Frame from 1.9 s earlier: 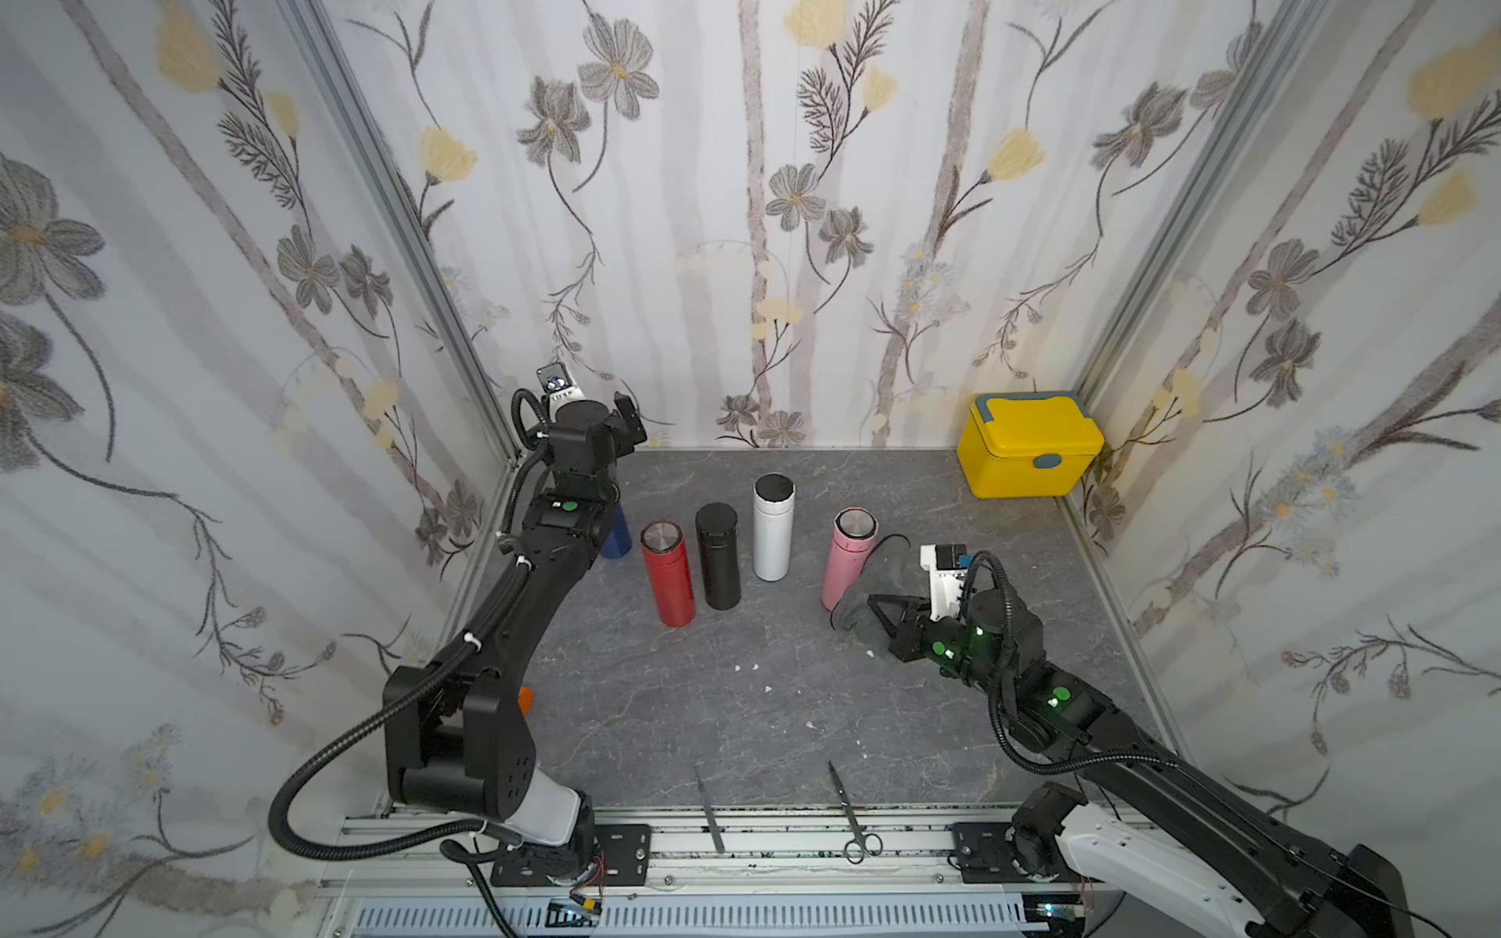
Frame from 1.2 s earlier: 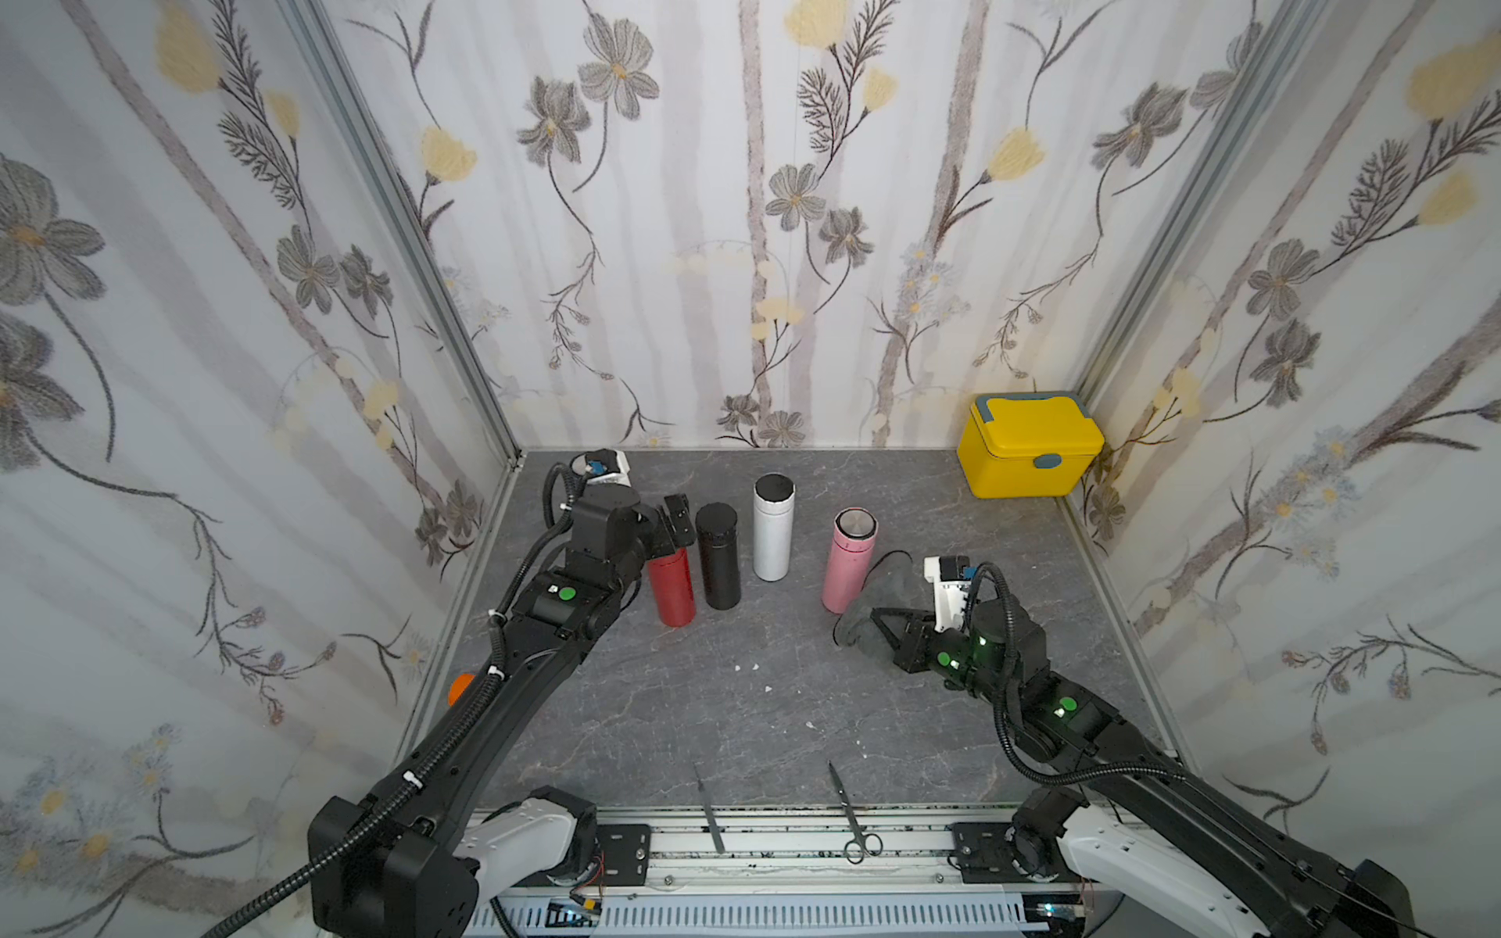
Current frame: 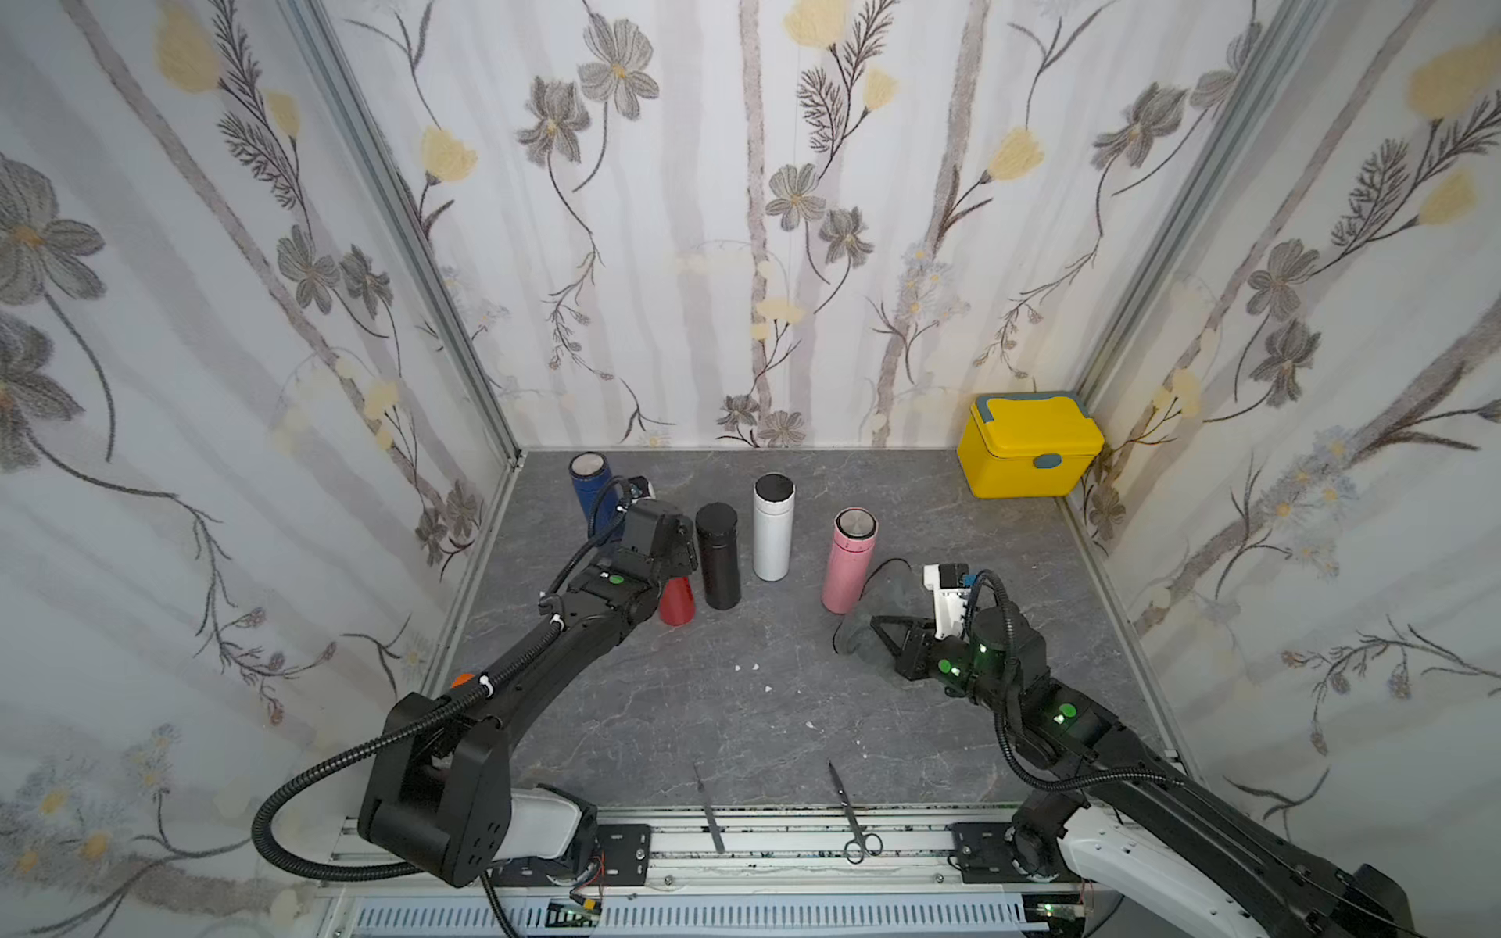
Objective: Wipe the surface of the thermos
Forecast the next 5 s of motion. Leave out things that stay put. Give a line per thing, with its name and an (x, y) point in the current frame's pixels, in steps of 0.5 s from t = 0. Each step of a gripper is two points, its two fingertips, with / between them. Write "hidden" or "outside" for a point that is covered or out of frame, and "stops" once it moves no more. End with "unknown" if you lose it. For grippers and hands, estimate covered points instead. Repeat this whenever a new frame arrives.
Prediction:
red thermos: (668, 575) (687, 592) (707, 606) (734, 613) (760, 639) (773, 665) (783, 671) (780, 661) (775, 622) (772, 593) (782, 599)
grey cloth: (875, 614) (833, 628) (792, 633) (780, 631) (814, 666) (817, 649) (822, 618) (825, 641) (823, 634) (821, 624) (831, 638)
robot's left gripper: (640, 545)/(682, 537) (624, 539)/(662, 531) (689, 586)/(722, 580) (709, 600)/(743, 596) (764, 605)/(795, 619) (754, 607)/(785, 630) (771, 633)/(795, 665) (776, 621)/(801, 652) (750, 576)/(784, 593) (750, 576)/(785, 575) (762, 586)/(797, 583)
robot's right gripper: (874, 620)/(878, 620) (865, 630)/(869, 629) (772, 643)/(776, 640) (778, 659)/(782, 657) (791, 640)/(795, 637) (824, 697)/(827, 695) (799, 655)/(802, 652) (819, 632)/(822, 629) (831, 681)/(835, 679) (813, 622)/(818, 620) (831, 631)/(836, 629)

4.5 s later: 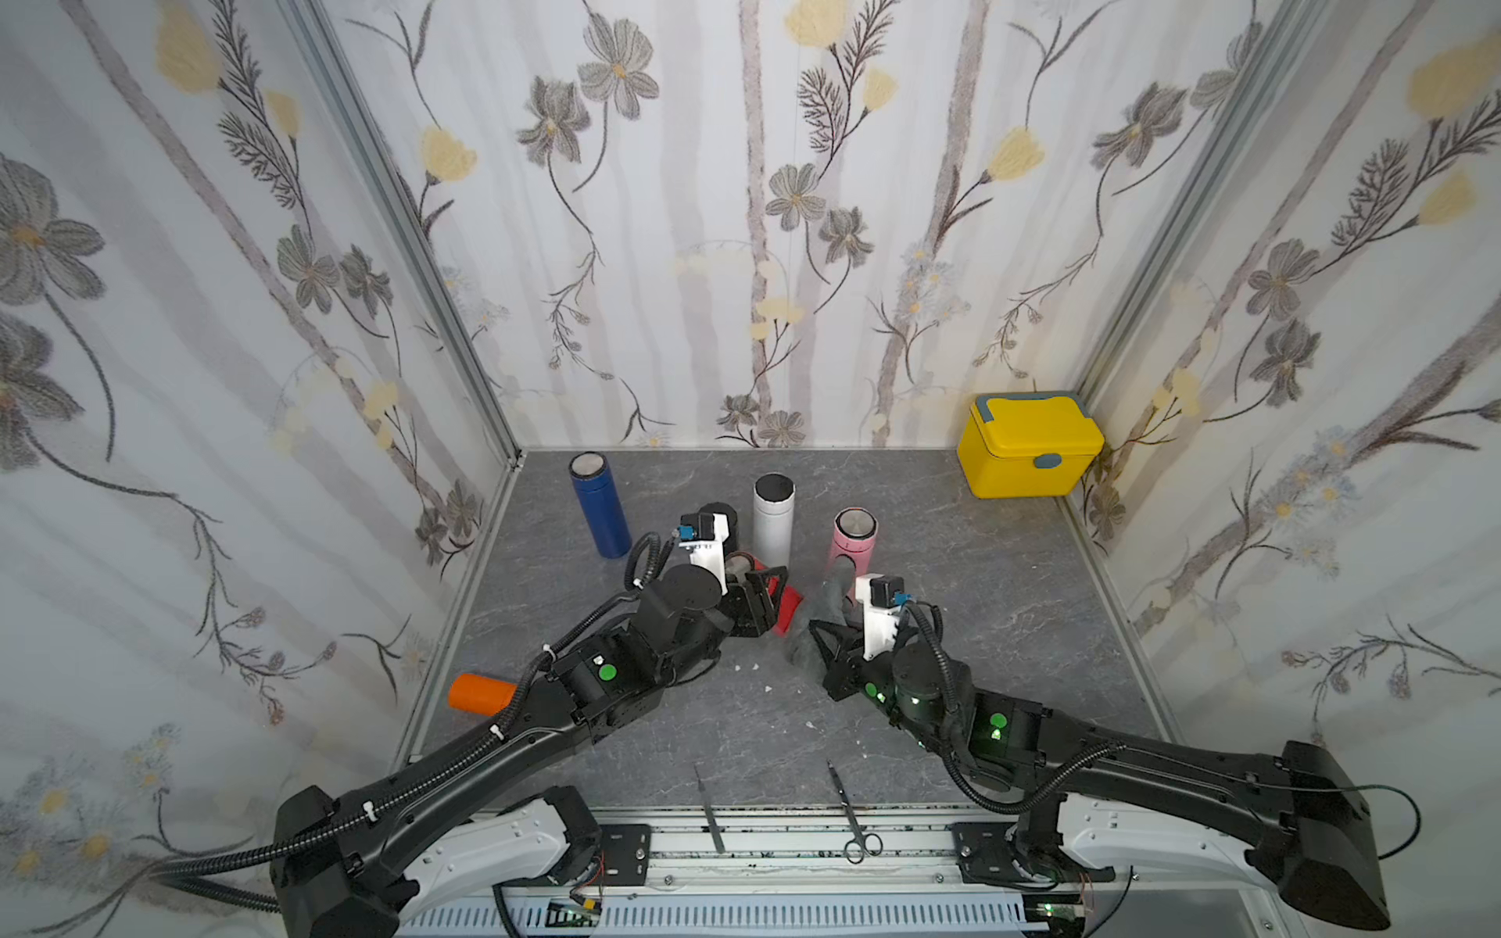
red thermos: (772, 593) (782, 599) (791, 604) (801, 608) (809, 611) (809, 631) (794, 663) (785, 674) (784, 665) (804, 675) (814, 669)
grey cloth: (821, 624) (831, 638) (841, 653) (861, 660) (896, 658) (898, 628) (845, 625) (814, 651) (826, 663) (827, 622) (840, 621)
robot's left gripper: (750, 576)/(785, 575) (762, 585)/(797, 583) (761, 591)/(797, 590) (794, 591)/(829, 586) (795, 583)/(829, 579) (783, 599)/(818, 619) (788, 622)/(817, 653) (784, 625)/(812, 658) (770, 626)/(800, 658) (805, 628)/(829, 664) (808, 626)/(833, 662)
robot's right gripper: (813, 621)/(818, 620) (831, 631)/(836, 629) (820, 647)/(825, 646) (808, 654)/(815, 651) (872, 654)/(879, 654) (907, 625)/(912, 625) (801, 609)/(804, 608) (820, 654)/(824, 653) (803, 650)/(807, 649) (831, 629)/(835, 629) (833, 656)/(835, 656)

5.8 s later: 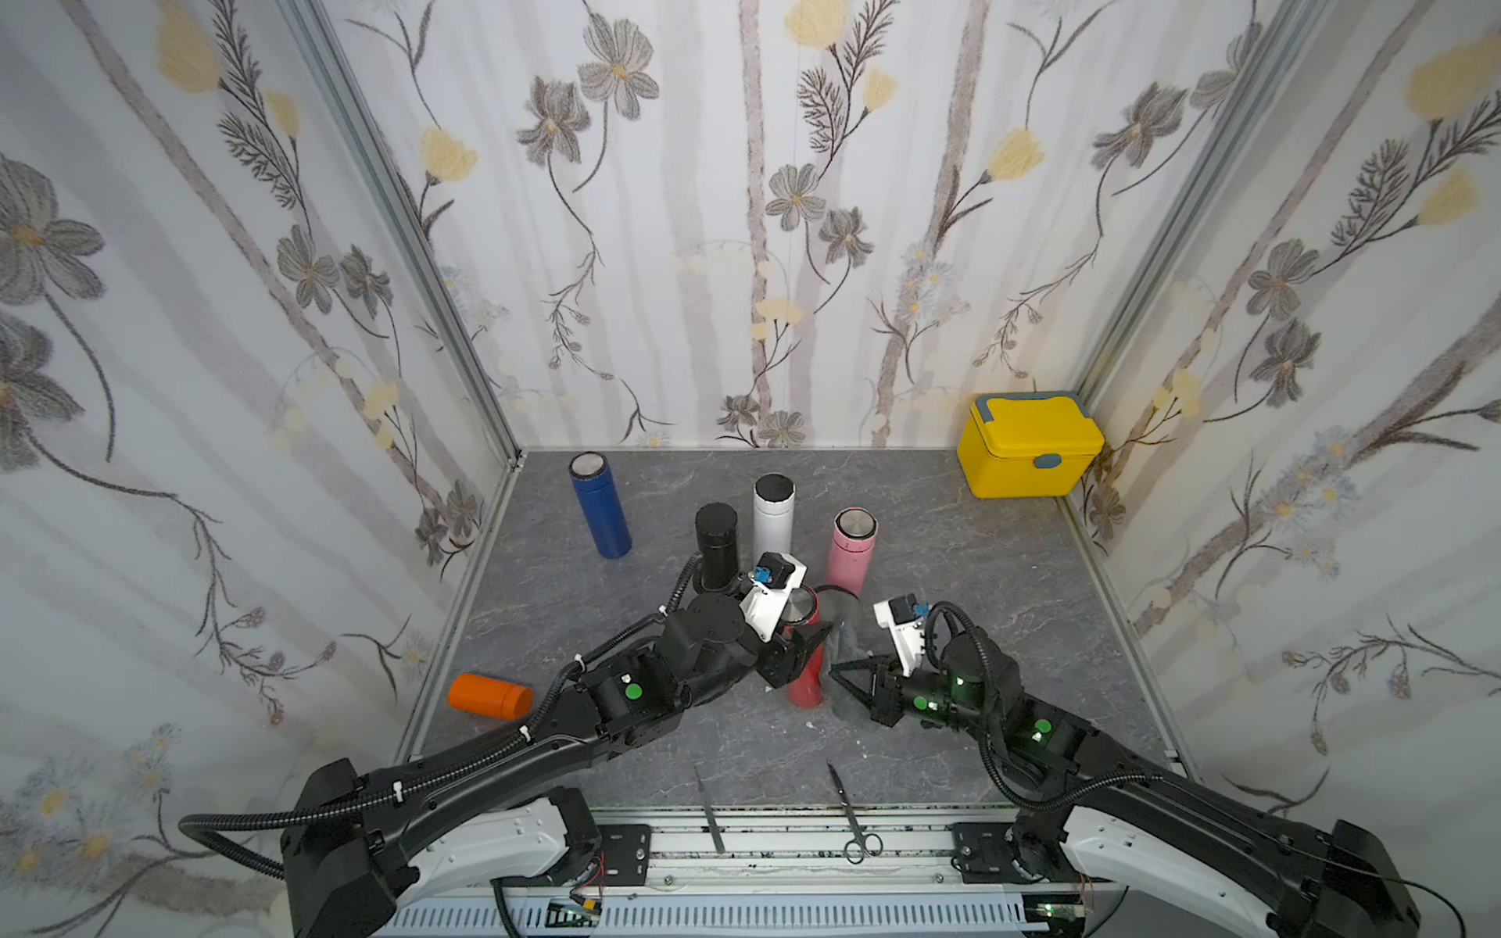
red thermos: (804, 647) (802, 638) (803, 657) (809, 682) (809, 664) (783, 671) (785, 677) (793, 682) (790, 682) (786, 675) (786, 658)
grey cloth: (847, 647) (844, 631) (835, 642) (821, 591) (861, 650) (861, 572) (813, 609) (776, 582) (814, 614) (804, 596) (833, 634)
robot's left gripper: (797, 599)/(829, 625) (797, 592)/(830, 615) (802, 610)/(830, 641) (814, 626)/(837, 665) (811, 607)/(837, 642) (786, 622)/(815, 652) (789, 625)/(817, 654) (793, 630)/(821, 659) (796, 625)/(824, 653) (790, 623)/(818, 649) (774, 593)/(807, 612)
robot's right gripper: (831, 671)/(834, 669) (817, 652)/(820, 649) (853, 648)/(857, 647) (818, 622)/(819, 621) (858, 662)/(861, 661) (859, 594)/(861, 592) (815, 637)/(817, 636) (770, 605)/(774, 603) (819, 645)/(823, 642) (797, 620)/(802, 617) (853, 645)/(858, 644)

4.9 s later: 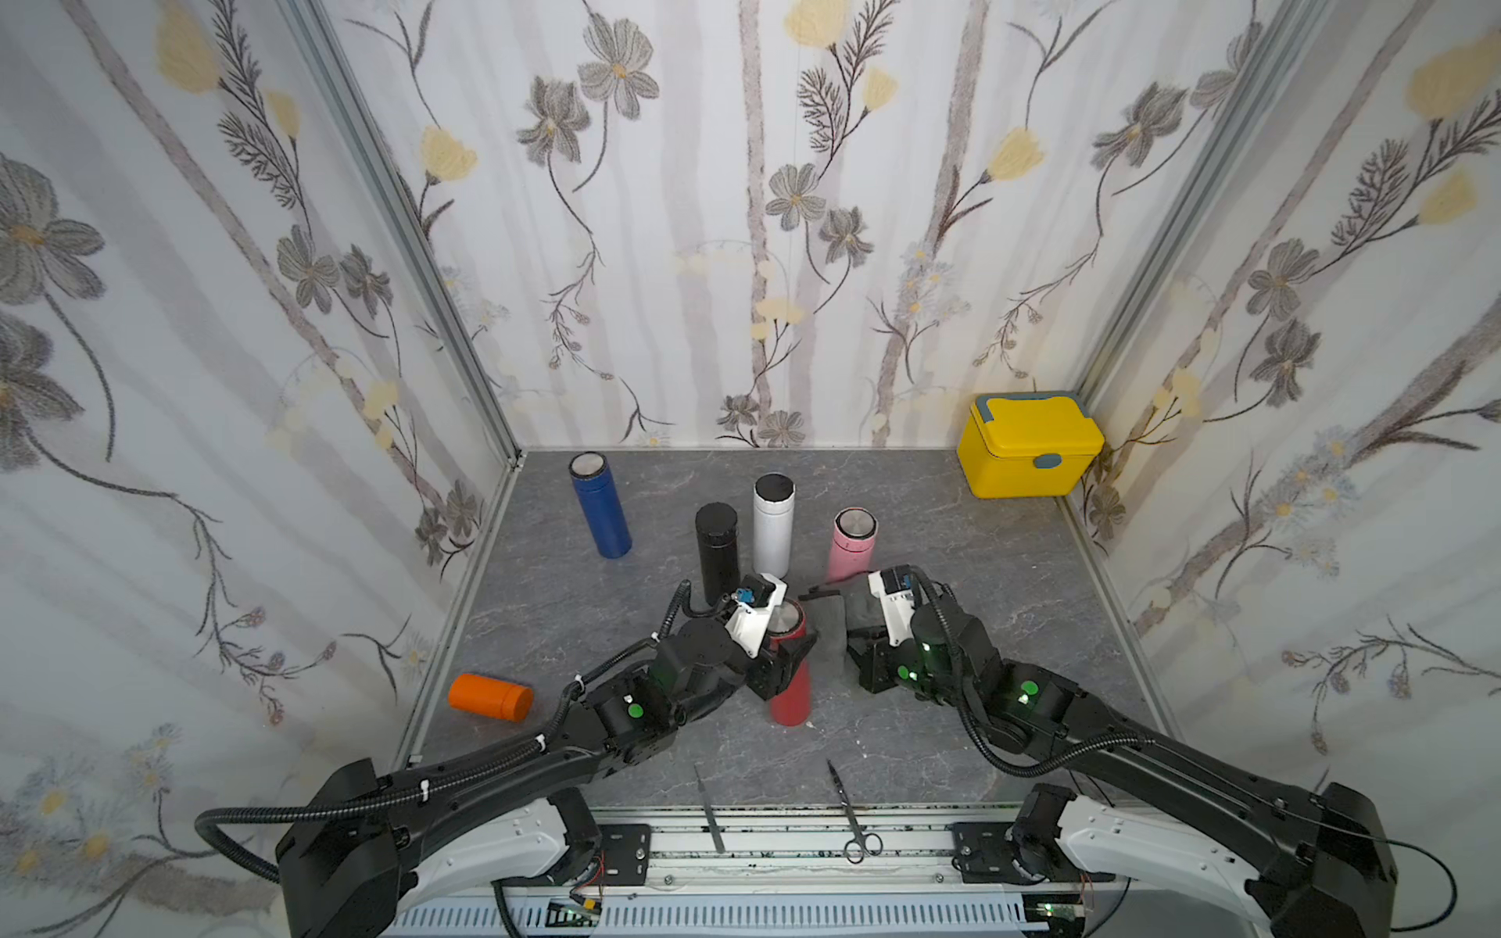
red thermos: (788, 664) (780, 634) (772, 605) (766, 609) (759, 602) (767, 598) (763, 604) (725, 554) (666, 466) (664, 453) (675, 471)
grey cloth: (830, 633) (847, 635) (863, 638) (838, 646) (846, 662) (853, 645) (838, 631) (836, 636) (845, 653) (848, 646) (852, 636)
robot's left gripper: (779, 611)/(811, 634) (735, 567)/(767, 574) (728, 561)/(758, 563) (728, 569)/(758, 570) (709, 560)/(736, 560) (720, 557)/(745, 556) (721, 568)/(748, 567) (692, 531)/(724, 529) (615, 431)/(660, 421) (610, 403)/(651, 395) (647, 431)/(682, 426)
robot's right gripper: (841, 637)/(846, 635) (848, 657)/(852, 656) (850, 650)/(853, 648) (831, 662)/(833, 660) (847, 676)/(850, 675) (841, 652)/(844, 649) (870, 640)/(871, 637) (822, 658)/(826, 655) (846, 669)/(851, 668) (846, 657)/(850, 656) (849, 647)/(853, 646)

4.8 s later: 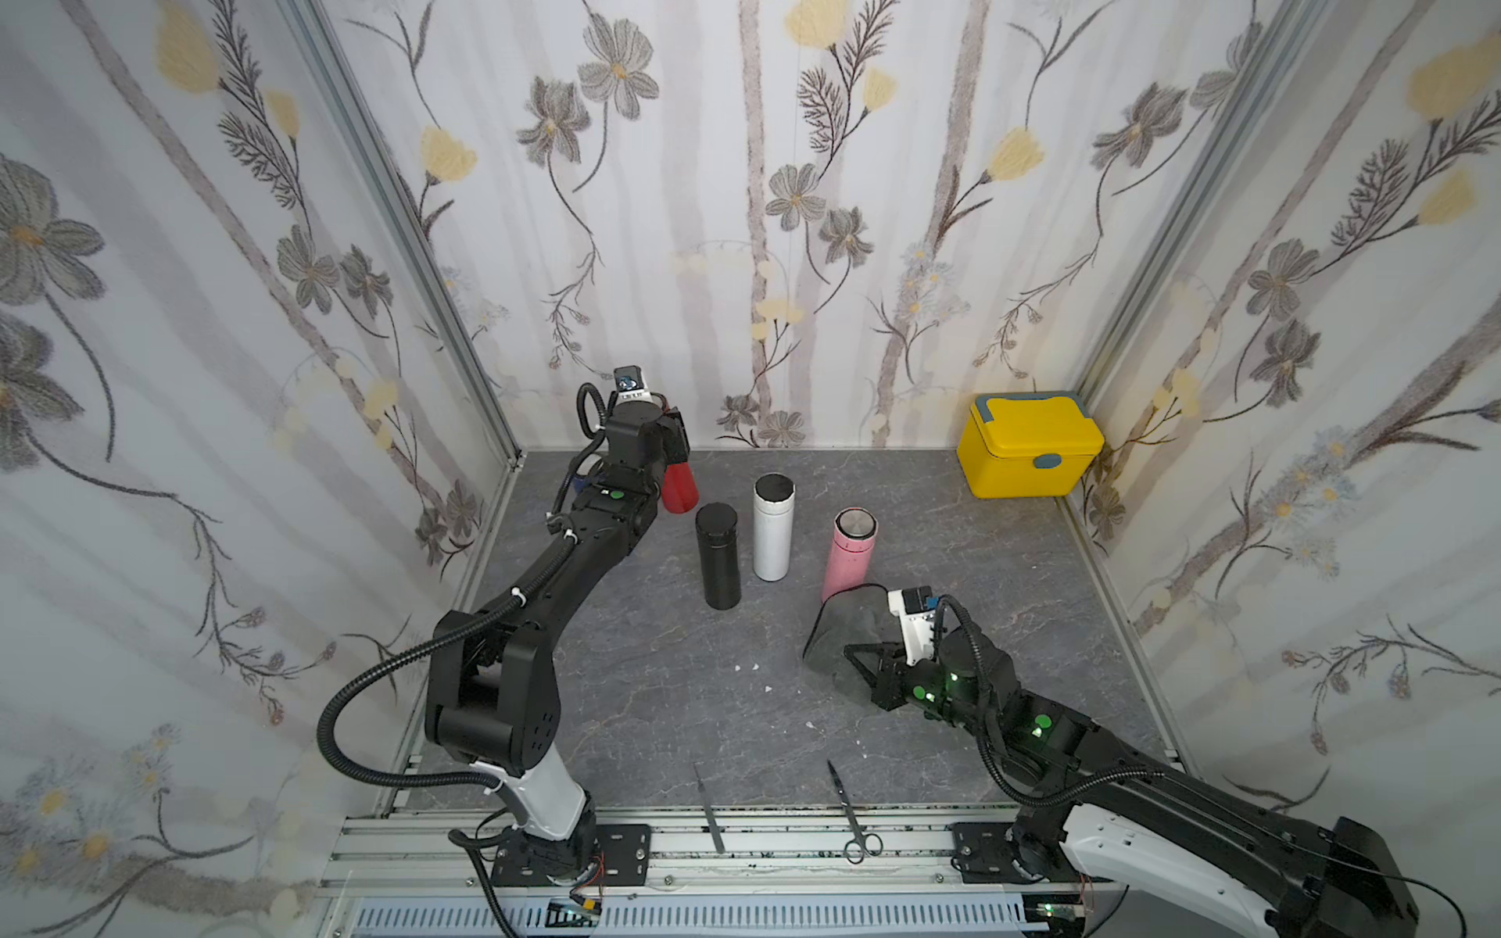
red thermos: (671, 457) (677, 488) (675, 504) stops
black thermos: (718, 556) (718, 556) (718, 556) (718, 556) (718, 556) (718, 556) (718, 556) (721, 562) (728, 573) (746, 589) (765, 620)
grey cloth: (849, 638) (856, 635) (858, 635) (859, 635) (861, 635) (862, 639) (863, 640) (850, 642) (822, 635) (787, 604) (803, 643)
robot's left gripper: (636, 417)/(672, 412) (651, 444)/(684, 440) (649, 469)/(683, 465) (631, 439)/(692, 430) (663, 482)/(725, 474) (682, 511)/(742, 505) (695, 526)/(747, 522) (702, 524)/(734, 521) (704, 538)/(742, 537) (719, 565)/(757, 565) (755, 584)/(792, 594)
robot's right gripper: (847, 649)/(852, 647) (853, 644)/(858, 643) (858, 646)/(862, 645) (858, 646)/(862, 644) (863, 645)/(867, 644) (862, 649)/(866, 648) (864, 649)/(868, 648) (862, 650)/(866, 649) (812, 653)/(816, 650) (768, 617)/(772, 615) (784, 620)/(788, 617)

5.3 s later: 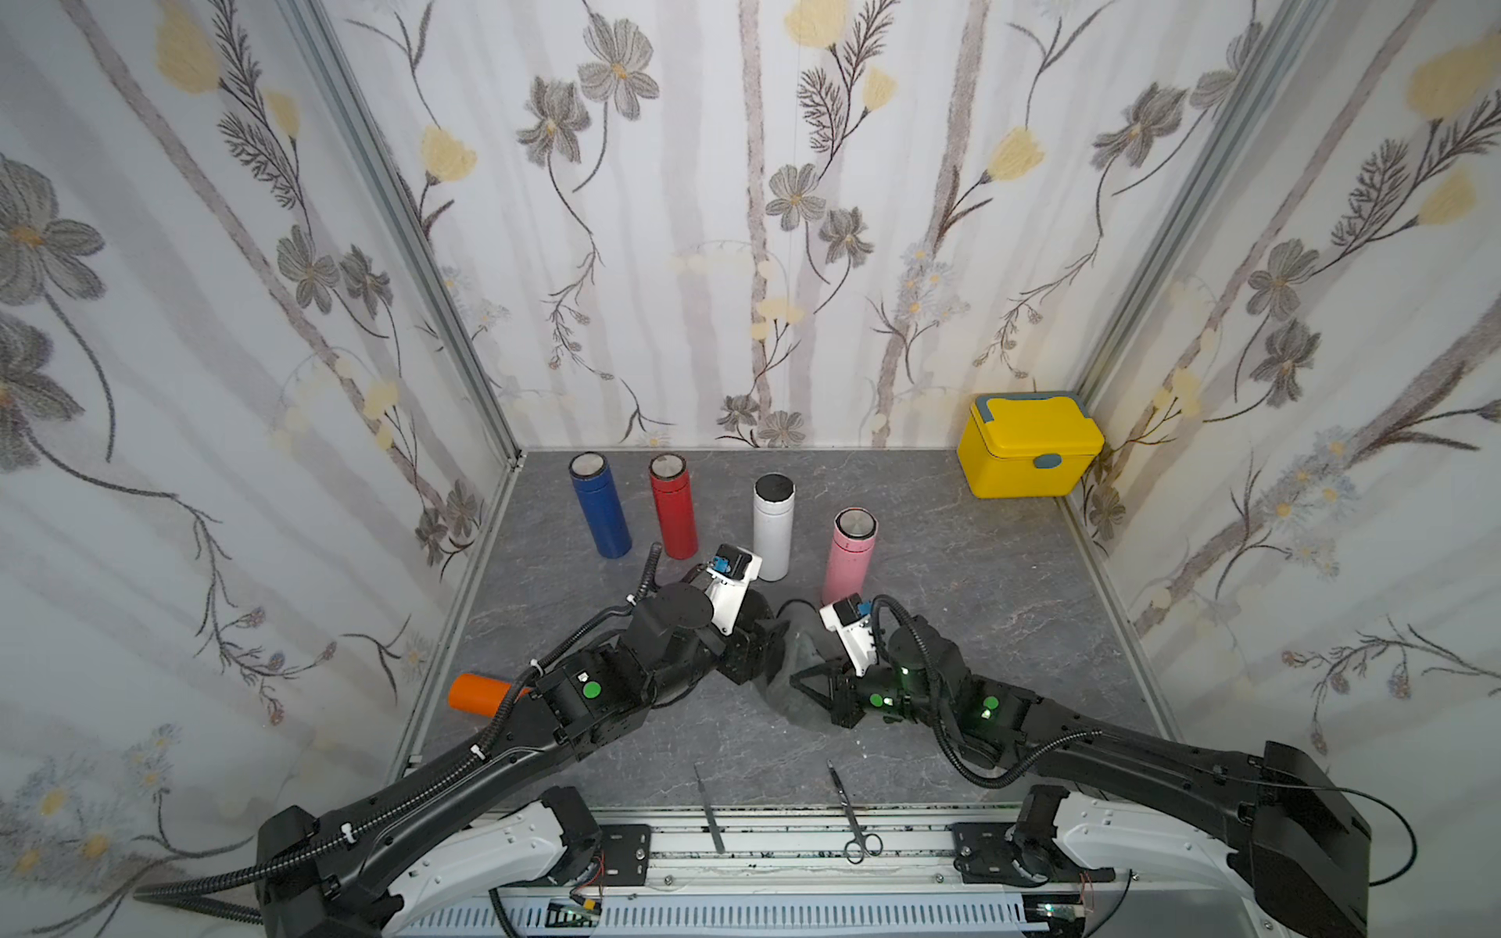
black thermos: (774, 645) (795, 687) (791, 641) (785, 622) (790, 604) (797, 592) (791, 632) (785, 662) (794, 616) (816, 585) (826, 579)
grey cloth: (800, 664) (802, 605) (822, 633) (843, 640) (854, 641) (862, 636) (863, 592) (815, 608) (820, 651) (820, 643) (818, 628)
robot's left gripper: (754, 604)/(788, 625) (793, 639)/(816, 674) (781, 606)/(809, 638) (758, 570)/(796, 579) (766, 573)/(803, 569) (764, 550)/(803, 557) (787, 591)/(815, 625) (790, 609)/(815, 646) (785, 566)/(819, 591) (791, 553)/(830, 556) (772, 549)/(811, 548)
robot's right gripper: (793, 678)/(796, 675) (811, 638)/(812, 635) (829, 682)/(832, 680) (829, 647)/(834, 645) (793, 616)/(799, 613) (853, 640)/(858, 639) (841, 599)/(843, 598) (815, 659)/(816, 657) (813, 670)/(815, 667) (786, 632)/(790, 627) (818, 628)/(824, 626)

